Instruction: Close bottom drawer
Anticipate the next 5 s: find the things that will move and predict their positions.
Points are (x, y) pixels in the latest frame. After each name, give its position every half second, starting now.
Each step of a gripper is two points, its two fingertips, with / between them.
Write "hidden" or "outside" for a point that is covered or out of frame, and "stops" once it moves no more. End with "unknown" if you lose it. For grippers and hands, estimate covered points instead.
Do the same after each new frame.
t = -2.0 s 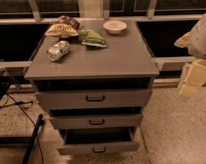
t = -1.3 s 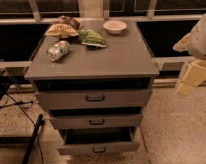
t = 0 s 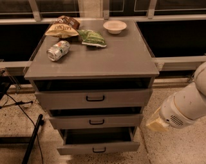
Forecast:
gripper with yellow fingers: (147, 122)/(147, 127) (145, 126)/(145, 131) (136, 138)/(137, 141) (127, 147)/(128, 150) (122, 149)/(123, 153) (122, 154)/(123, 159) (125, 163)/(126, 163) (126, 163)/(127, 163) (126, 163)/(127, 163) (128, 162)/(128, 163) (129, 158)/(129, 161)

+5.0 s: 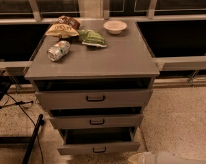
gripper with yellow fingers: (129, 158)/(129, 161) (129, 158)/(129, 161) (127, 158)/(127, 161) (126, 157)/(126, 160) (126, 155)/(125, 158) (124, 154)/(124, 156) (123, 152)/(123, 154) (123, 151)/(123, 154) (123, 150)/(122, 152) (121, 148)/(120, 150) (119, 145)/(118, 147)

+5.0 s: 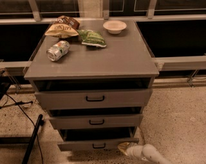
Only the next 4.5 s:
grey drawer with black handle: (98, 140) (98, 138) (98, 136) stops
gripper with yellow fingers: (119, 145)/(118, 147) (118, 142)/(117, 144) (117, 139)/(116, 141) (116, 137)/(116, 139) (117, 137)/(116, 139) (120, 140)/(119, 144) (124, 145)/(122, 151) (124, 148)/(122, 153) (123, 150)/(122, 155) (123, 152)/(122, 156)

